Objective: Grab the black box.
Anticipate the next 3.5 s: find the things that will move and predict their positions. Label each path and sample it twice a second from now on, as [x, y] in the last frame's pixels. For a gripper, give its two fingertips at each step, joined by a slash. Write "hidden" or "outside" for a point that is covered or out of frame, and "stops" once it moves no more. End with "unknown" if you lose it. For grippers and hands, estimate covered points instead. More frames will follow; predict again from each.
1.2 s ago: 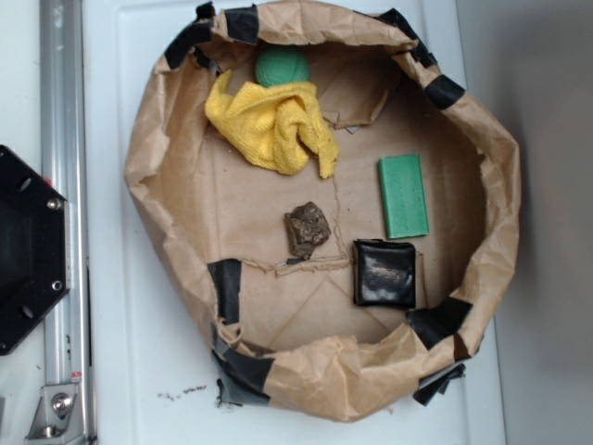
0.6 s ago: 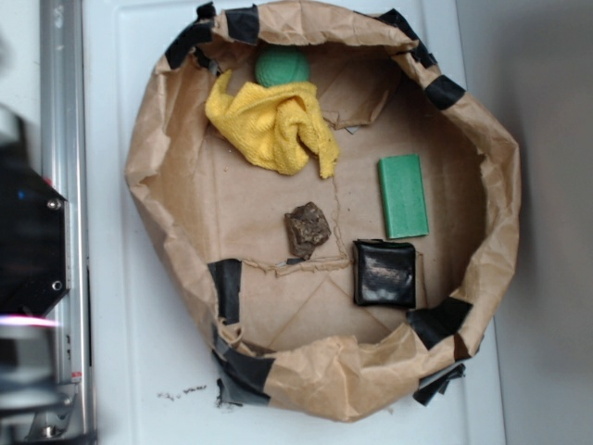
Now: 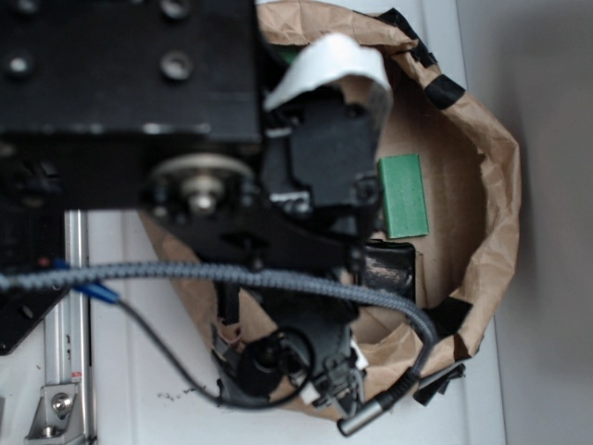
green rectangular block: [403, 197] [403, 197] [403, 197] [403, 197] [403, 197] [403, 197] [397, 182] [394, 175]
robot gripper: [255, 227]/[347, 218] [233, 241]/[309, 206] [234, 248]/[278, 185] [285, 242]/[319, 204] [327, 244]/[371, 250] [361, 250]/[408, 290] [337, 228]/[391, 230] [303, 193]/[367, 178]

